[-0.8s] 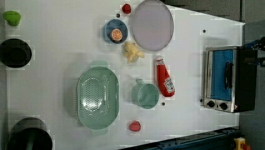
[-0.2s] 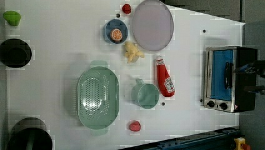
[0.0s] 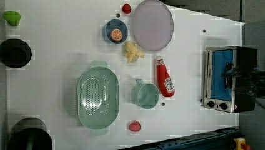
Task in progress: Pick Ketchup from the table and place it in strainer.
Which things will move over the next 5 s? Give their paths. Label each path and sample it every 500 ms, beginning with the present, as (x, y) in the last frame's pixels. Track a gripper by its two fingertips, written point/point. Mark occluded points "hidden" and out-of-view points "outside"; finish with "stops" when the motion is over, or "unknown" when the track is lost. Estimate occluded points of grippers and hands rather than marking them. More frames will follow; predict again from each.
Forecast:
red ketchup bottle: (165, 79) (165, 79) (165, 79) (165, 79) (165, 79) (167, 78) (196, 74) (199, 74) (160, 84) (133, 91) (110, 96)
black two-finger gripper: (222, 75)/(235, 89) (188, 83)/(195, 84) (174, 84)/(180, 84) (164, 83)/(171, 83) (157, 87)/(168, 86) (160, 86)/(170, 85) (187, 83)/(197, 84) (187, 85)/(198, 88) (147, 97)/(159, 100) (120, 102)/(131, 103) (97, 105)/(107, 105)

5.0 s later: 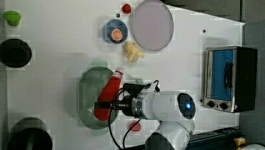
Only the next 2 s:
red ketchup bottle: (108, 96) (99, 95) (95, 95) (95, 96) (95, 98)
black two-finger gripper: (95, 105)/(106, 105) (109, 87)/(117, 88) outside outside outside

